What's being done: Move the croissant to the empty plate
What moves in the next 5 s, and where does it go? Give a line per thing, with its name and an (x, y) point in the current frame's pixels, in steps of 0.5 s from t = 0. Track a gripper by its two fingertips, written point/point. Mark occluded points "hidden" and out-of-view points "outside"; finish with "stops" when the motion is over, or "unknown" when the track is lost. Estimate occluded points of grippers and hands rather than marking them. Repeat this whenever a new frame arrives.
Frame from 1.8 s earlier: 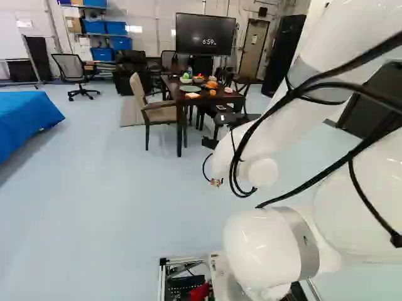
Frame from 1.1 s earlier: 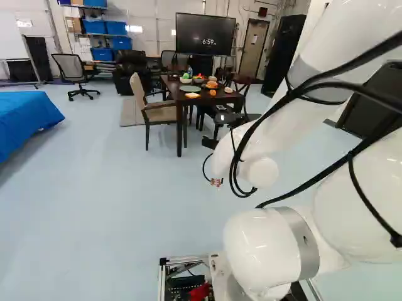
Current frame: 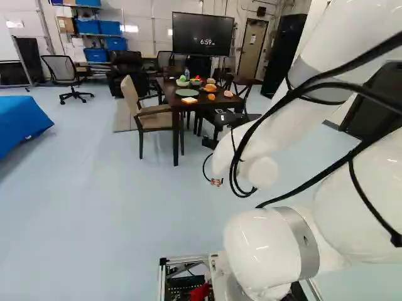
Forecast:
golden croissant: (211, 97) (212, 101) (207, 104) (199, 108) (195, 114) (195, 120) (208, 126) (223, 131) (228, 135) hidden hidden

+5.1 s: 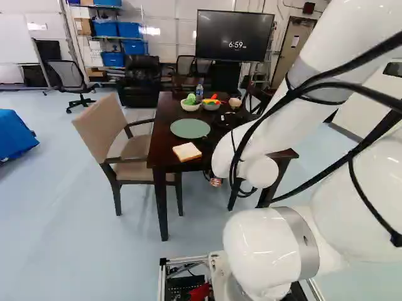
robot's right gripper: (208, 138)/(235, 138) (208, 138)/(235, 138) (208, 138)/(235, 138) (209, 137)/(235, 137) (215, 132)/(241, 134) (217, 133)/(244, 135) (218, 136)/(244, 138) (218, 135)/(244, 137) (221, 136)/(247, 137) (219, 142)/(245, 142) (218, 142)/(243, 143)

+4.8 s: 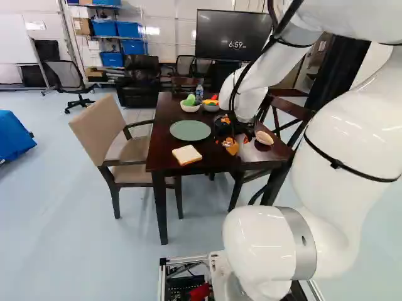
golden croissant: (231, 146) (231, 146) (231, 146) (231, 146) (231, 146) (231, 146) (231, 146) (230, 146) (228, 144) (224, 141) (218, 136)
robot's right gripper: (219, 143)/(244, 143) (220, 145)/(245, 146) (220, 147)/(245, 148) (219, 147)/(244, 147) (221, 147)/(242, 147) (223, 147)/(238, 148) (223, 147)/(238, 147) (224, 147)/(237, 147) (224, 145)/(236, 146) (219, 141)/(231, 141) (213, 136)/(225, 136)

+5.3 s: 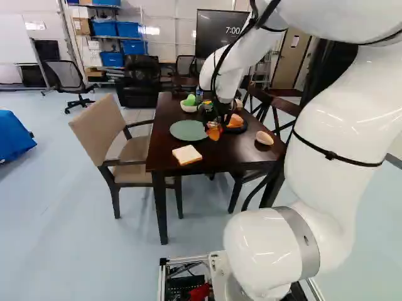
golden croissant: (214, 132) (206, 126) (197, 122) (194, 122) (193, 124) (193, 127) stops
robot's right gripper: (208, 134)/(220, 133) (201, 128)/(212, 126) (192, 124)/(204, 122) (186, 123)/(197, 121) (189, 125)/(199, 124) (188, 129)/(199, 127) (188, 130)/(199, 129) (183, 129)/(204, 126) (183, 127)/(204, 124) (186, 122)/(208, 120) (193, 119)/(216, 118)

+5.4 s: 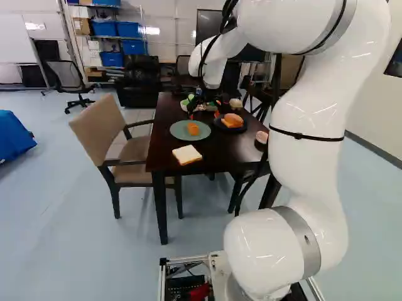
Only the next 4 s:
robot's right gripper: (193, 119)/(216, 117) (193, 119)/(216, 118) (194, 120)/(217, 119) (195, 122)/(218, 121) (197, 125)/(220, 124) (200, 128)/(224, 128) (203, 132)/(228, 131) (205, 135)/(231, 135) (207, 137)/(234, 137)

